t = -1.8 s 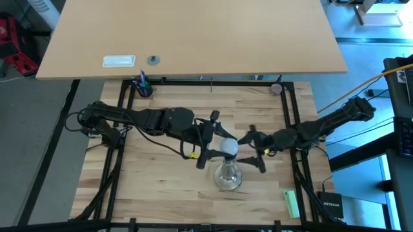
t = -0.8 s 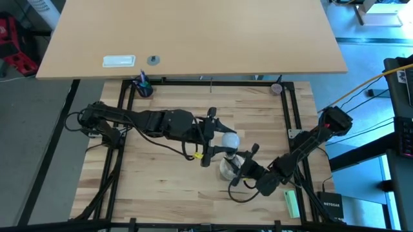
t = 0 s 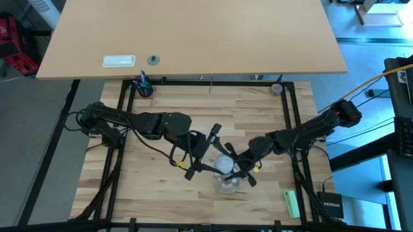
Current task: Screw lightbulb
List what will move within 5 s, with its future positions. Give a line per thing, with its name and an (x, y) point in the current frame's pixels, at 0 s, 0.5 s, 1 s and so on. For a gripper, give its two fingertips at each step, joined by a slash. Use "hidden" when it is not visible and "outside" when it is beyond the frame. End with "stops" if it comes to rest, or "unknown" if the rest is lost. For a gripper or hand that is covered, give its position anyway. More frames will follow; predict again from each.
white light bulb: (223, 165) (226, 158) (228, 150) (229, 145) (228, 149) (225, 160) (225, 155) (226, 150) (227, 144) (228, 142) (226, 148)
silver lamp base with socket: (226, 179) (226, 174) (226, 170) (226, 166) (225, 165) (224, 166) (224, 170) (224, 170) (225, 168) (227, 163) (227, 163)
robot's left gripper: (232, 155)/(225, 168) (233, 147)/(228, 160) (234, 138)/(232, 151) (235, 137)/(232, 150) (234, 137)/(232, 151) (232, 152)/(227, 164) (231, 150)/(225, 163) (233, 143)/(229, 156) (234, 135)/(232, 148) (233, 134)/(231, 147) (232, 139)/(229, 152)
robot's right gripper: (225, 182)/(220, 175) (222, 168)/(219, 158) (238, 167)/(239, 149) (223, 164)/(230, 151) (222, 158)/(225, 151) (222, 175)/(220, 168) (222, 172)/(218, 166) (233, 164)/(231, 148) (225, 167)/(230, 153) (221, 159)/(225, 153) (223, 154)/(225, 148)

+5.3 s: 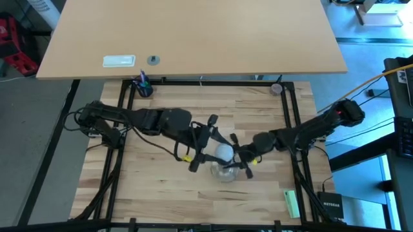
white light bulb: (224, 153) (225, 146) (227, 142) (227, 140) (234, 146) stops
robot's left gripper: (231, 144)/(226, 157) (231, 143)/(225, 156) (232, 135)/(228, 147) (232, 132)/(229, 147) (230, 129)/(225, 147) (216, 137)/(213, 154) (220, 148)/(220, 161) (221, 148)/(221, 161) (228, 153)/(228, 166) (233, 152)/(233, 165) (234, 154)/(234, 161)
robot's right gripper: (224, 170)/(221, 164) (223, 166)/(220, 160) (237, 157)/(235, 139) (239, 159)/(237, 141) (239, 159)/(237, 141) (239, 159)/(237, 141) (243, 157)/(241, 139) stops

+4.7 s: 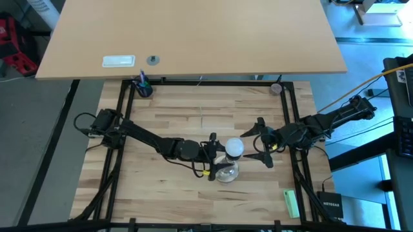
white light bulb: (234, 148) (234, 147) (232, 136) (231, 133) (235, 147) (241, 163) (241, 162) (239, 149) (238, 138) (244, 157) (246, 164)
silver lamp base with socket: (227, 166) (227, 166) (226, 157) (225, 155) (222, 164) (218, 175) (219, 174) (222, 165) (221, 157) (216, 172) (215, 178)
robot's left gripper: (234, 151)/(234, 163) (234, 154)/(234, 161) (229, 143)/(231, 149) (229, 143)/(231, 148) (229, 144)/(231, 150) (230, 170)/(228, 176) (228, 174)/(226, 180) (228, 148)/(229, 154) (227, 147)/(229, 153) (228, 172)/(226, 178) (226, 176)/(223, 182)
robot's right gripper: (243, 155)/(241, 137) (240, 153)/(239, 135) (236, 155)/(237, 134) (223, 143)/(232, 123) (224, 141)/(227, 132) (239, 173)/(234, 164) (236, 173)/(229, 162) (240, 154)/(237, 134) (227, 143)/(230, 126) (236, 173)/(232, 164) (236, 175)/(229, 163)

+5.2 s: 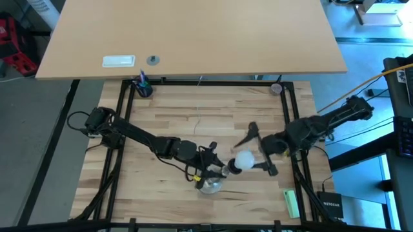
white light bulb: (244, 160) (243, 146) (243, 137) (241, 133) (241, 137) (249, 162) (249, 160) (247, 152) (245, 142) (241, 131) (242, 137)
silver lamp base with socket: (216, 177) (219, 165) (219, 158) (218, 156) (218, 158) (217, 173) (219, 172) (219, 167) (219, 161) (218, 155) (218, 159)
robot's left gripper: (228, 171)/(226, 177) (229, 156)/(229, 163) (226, 143)/(228, 149) (226, 142)/(228, 148) (226, 146)/(227, 152) (229, 168)/(227, 175) (229, 168)/(228, 174) (230, 159)/(229, 166) (227, 146)/(228, 153) (225, 142)/(227, 148) (226, 149)/(228, 156)
robot's right gripper: (240, 167)/(233, 147) (245, 152)/(242, 131) (239, 144)/(241, 123) (227, 136)/(234, 117) (228, 136)/(231, 126) (239, 175)/(234, 163) (239, 175)/(233, 163) (236, 161)/(233, 145) (238, 150)/(239, 134) (232, 137)/(237, 122) (233, 140)/(234, 132)

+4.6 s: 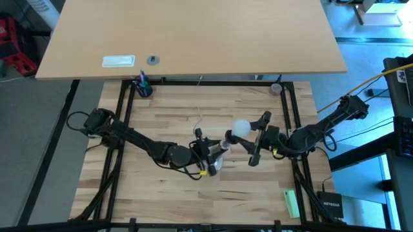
white light bulb: (241, 129) (242, 139) (243, 150) (243, 153) (238, 133) (239, 134) (253, 164) (258, 171) (252, 147) (246, 134) (245, 135)
silver lamp base with socket: (217, 153) (218, 160) (219, 167) (218, 168) (215, 153) (214, 154) (215, 171) (217, 177) (219, 160) (217, 149) (213, 148)
robot's left gripper: (225, 142)/(227, 148) (229, 159)/(229, 166) (227, 179)/(224, 186) (229, 160)/(229, 167) (221, 140)/(224, 146) (221, 138)/(224, 144) (227, 160)/(228, 167) (226, 182)/(222, 189) (230, 154)/(230, 161) (222, 140)/(223, 146) (220, 140)/(221, 148)
robot's right gripper: (232, 135)/(236, 122) (236, 153)/(235, 144) (251, 185)/(246, 177) (237, 161)/(235, 140) (233, 143)/(237, 126) (227, 133)/(234, 119) (234, 156)/(233, 147) (253, 191)/(246, 184) (243, 145)/(243, 137) (242, 140)/(243, 133) (243, 139)/(245, 133)

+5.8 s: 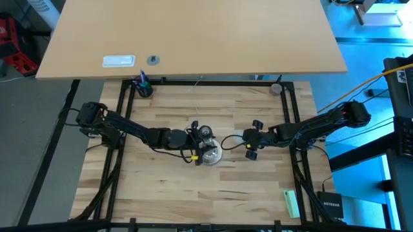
robot's left gripper: (215, 140)/(216, 148) (214, 141)/(215, 150) (211, 143)/(212, 152) (205, 139)/(206, 151) (192, 140)/(194, 151) (192, 139)/(194, 150) (186, 129)/(187, 139) (169, 118)/(171, 124) (165, 127)/(165, 134) (158, 125)/(157, 132) (158, 126)/(158, 133)
robot's right gripper: (242, 143)/(244, 137) (242, 142)/(243, 137) (242, 144)/(243, 139) (241, 145)/(243, 140) (241, 148)/(242, 142) (241, 147)/(243, 138) (249, 140)/(249, 131) (262, 126)/(262, 122) (264, 136)/(263, 132) (260, 131)/(260, 127) (257, 130)/(257, 126)

